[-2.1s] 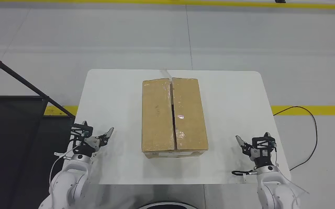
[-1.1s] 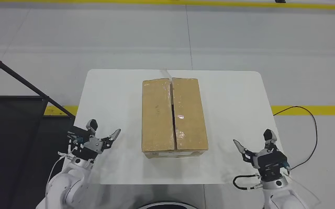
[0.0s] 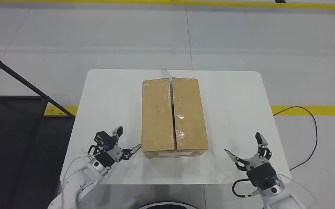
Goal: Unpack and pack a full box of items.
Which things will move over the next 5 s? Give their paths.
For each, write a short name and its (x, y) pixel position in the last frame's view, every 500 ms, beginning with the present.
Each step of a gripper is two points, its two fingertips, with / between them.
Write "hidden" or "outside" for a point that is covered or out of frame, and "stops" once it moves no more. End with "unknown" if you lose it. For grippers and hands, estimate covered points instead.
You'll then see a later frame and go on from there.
robot's left gripper: (118, 126)/(143, 146) (126, 127)/(149, 150) (135, 128)/(157, 153) (133, 126)/(155, 151) (126, 126)/(149, 151) (129, 127)/(152, 151) (138, 127)/(160, 151) (147, 128)/(169, 153) (120, 120)/(147, 140) (76, 95)/(109, 101) (95, 78)/(124, 89)
robot's right gripper: (223, 151)/(259, 132) (222, 151)/(258, 131) (215, 161)/(249, 137) (209, 154)/(241, 133) (210, 143)/(243, 126) (208, 136)/(241, 119) (220, 139)/(257, 123) (225, 144)/(263, 129) (227, 143)/(265, 128) (220, 150)/(255, 130) (212, 162)/(250, 141)

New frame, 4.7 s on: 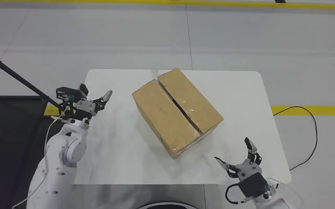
brown cardboard box: (177, 113) (177, 113) (177, 113) (176, 112) (177, 112) (177, 111) (178, 112) (181, 114) (183, 117) stops
robot's left gripper: (80, 85)/(112, 92) (100, 78)/(128, 90) (104, 80)/(131, 91) (105, 80)/(132, 91) (106, 82)/(132, 93) (112, 85)/(137, 99) (116, 92)/(141, 109) (121, 104)/(144, 124) (126, 110)/(148, 133) (126, 112)/(147, 135) (112, 92)/(138, 109)
robot's right gripper: (213, 159)/(248, 137) (212, 160)/(251, 140) (215, 133)/(251, 120) (214, 124)/(249, 112) (213, 114)/(248, 103) (227, 119)/(266, 109) (233, 127)/(274, 116) (231, 127)/(272, 116) (231, 128)/(272, 116) (232, 129)/(273, 117) (237, 131)/(279, 120)

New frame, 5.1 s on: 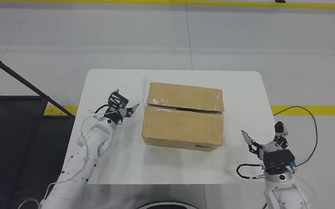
robot's left gripper: (114, 88)/(140, 105) (126, 79)/(150, 96) (112, 79)/(141, 92) (93, 97)/(125, 106) (91, 110)/(122, 120) (93, 117)/(125, 129) (70, 124)/(110, 134) (74, 116)/(114, 127) (70, 115)/(108, 125) (70, 113)/(107, 123) (68, 113)/(105, 121)
robot's right gripper: (239, 131)/(282, 122) (247, 133)/(290, 125) (245, 131)/(288, 121) (240, 129)/(282, 117) (240, 129)/(281, 117) (237, 136)/(270, 113) (243, 138)/(264, 110) (238, 134)/(250, 110) (242, 122)/(233, 110) (233, 120)/(228, 113) (227, 117)/(222, 115)

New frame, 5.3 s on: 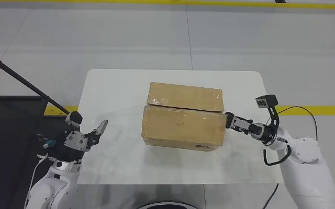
brown cardboard box: (183, 117) (183, 121) (183, 125) (183, 126) (183, 126) (183, 125) (184, 125) (184, 124) (184, 120) (185, 115) (185, 115)
robot's left gripper: (72, 112)/(108, 122) (98, 115)/(129, 137) (121, 128)/(144, 155) (122, 127)/(145, 154) stops
robot's right gripper: (235, 121)/(221, 117) (236, 153)/(215, 141) (221, 163)/(207, 147) (242, 143)/(215, 134) (236, 109)/(212, 121) (222, 96)/(208, 117) (221, 91)/(208, 113) (220, 88)/(208, 110) (230, 66)/(211, 86) (219, 50)/(209, 71) (210, 54)/(208, 76)

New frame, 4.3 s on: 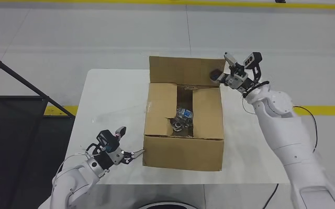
robot's left gripper: (122, 125)/(145, 151) (122, 126)/(145, 152) (120, 124)/(144, 150) (99, 116)/(128, 130) (105, 115)/(133, 129) (95, 119)/(125, 134) (83, 123)/(114, 136) (64, 129)/(96, 138) (61, 129)/(93, 138) (53, 122)/(88, 135) (92, 105)/(124, 132)
robot's right gripper: (226, 52)/(211, 74) (212, 51)/(208, 72) (213, 52)/(208, 72) (195, 77)/(190, 95) (177, 91)/(180, 110) (169, 84)/(170, 102) (144, 83)/(148, 98) (121, 94)/(134, 104) (121, 95)/(134, 104) (143, 99)/(147, 104) (215, 128)/(202, 113)

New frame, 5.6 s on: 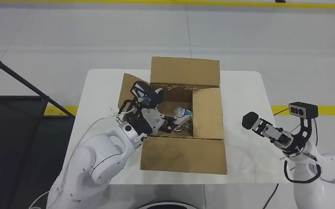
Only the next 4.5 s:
robot's left gripper: (159, 90)/(191, 118) (163, 94)/(194, 120) (189, 104)/(219, 122) (193, 112)/(222, 127) (190, 115)/(219, 119) (189, 117)/(216, 117) (195, 117)/(222, 117) (201, 111)/(230, 114) (220, 103)/(250, 108) (233, 107)/(264, 114)
robot's right gripper: (268, 129)/(243, 116) (268, 130)/(243, 116) (268, 130)/(243, 116) (268, 130)/(243, 116) (268, 130)/(243, 116) (268, 130)/(243, 116) (268, 130)/(243, 116) (268, 130)/(243, 116) (311, 129)/(278, 114) (323, 130)/(288, 116)

